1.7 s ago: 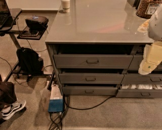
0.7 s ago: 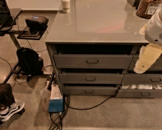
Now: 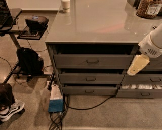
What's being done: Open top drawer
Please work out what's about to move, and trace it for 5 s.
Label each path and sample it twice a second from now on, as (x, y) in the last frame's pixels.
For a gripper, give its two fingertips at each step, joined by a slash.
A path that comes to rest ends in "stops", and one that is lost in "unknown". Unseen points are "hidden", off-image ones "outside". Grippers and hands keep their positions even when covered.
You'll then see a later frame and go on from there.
robot gripper with yellow fingers: (138, 45)/(130, 74) (129, 47)/(124, 76) (118, 49)/(120, 79) (117, 51)/(118, 79) (115, 52)/(115, 80) (113, 53)/(110, 80) (111, 53)/(108, 78) (111, 52)/(106, 75) (111, 51)/(105, 72) (110, 52)/(105, 69) (109, 53)/(105, 64)

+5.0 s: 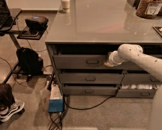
gray drawer with metal handle: (93, 57) (93, 57) (93, 57) (93, 58) (93, 59) (93, 59) (93, 60) (93, 60) (93, 60) stops
robot gripper with yellow fingers: (109, 53)/(105, 64) (109, 54)/(105, 64) (109, 54)/(106, 64) (109, 55)/(106, 64) (109, 56)/(106, 66) (109, 57)/(107, 67) (109, 58)/(107, 67) (109, 58)/(107, 67) (110, 58)/(108, 68) (110, 59)/(109, 68) (110, 60)/(109, 69)

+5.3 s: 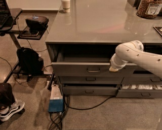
gray drawer with metal handle: (93, 61) (93, 62) (93, 62) (94, 63) (94, 65) (94, 66) (94, 68) (94, 70) (94, 71) (94, 72) (94, 73)
robot gripper with yellow fingers: (110, 61)/(110, 70) (111, 62)/(110, 71) (111, 62)/(111, 71) (111, 65)/(112, 74) (112, 67)/(112, 76) (112, 70)/(113, 79) (113, 72)/(114, 81) (114, 75)/(115, 85) (115, 79)/(116, 89) (116, 80)/(116, 91) (116, 82)/(117, 92)

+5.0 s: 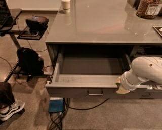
gray drawer with metal handle: (94, 73) (94, 74) (94, 75) (94, 76) (95, 77) (95, 78) (95, 78) (95, 79) (95, 81) (95, 82) (95, 83)
robot gripper with yellow fingers: (116, 82)/(117, 92) (116, 84)/(117, 94) (115, 85)/(117, 95) (115, 87)/(116, 97) (115, 90)/(116, 100) (115, 91)/(117, 102) (115, 91)/(117, 102) (115, 93)/(117, 104) (115, 96)/(117, 108) (116, 97)/(118, 109) (116, 99)/(118, 111)

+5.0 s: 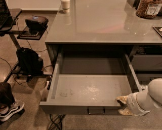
gray drawer with metal handle: (95, 83) (95, 84) (95, 85) (95, 86) (95, 87) (96, 88) (96, 88) (96, 88) (96, 90) stops
robot gripper with yellow fingers: (116, 99)/(118, 111) (116, 101)/(119, 113) (116, 104)/(119, 116) (117, 105)/(120, 117) (117, 107)/(120, 119) (117, 109)/(121, 122) (117, 109)/(121, 122) (117, 108)/(123, 123) (117, 104)/(128, 127) (116, 101)/(133, 129) (119, 96)/(143, 129)

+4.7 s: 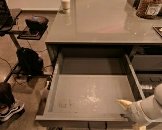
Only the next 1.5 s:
robot gripper with yellow fingers: (116, 101)/(134, 129) (120, 93)/(148, 129) (128, 89)/(157, 129) (134, 88)/(161, 129)

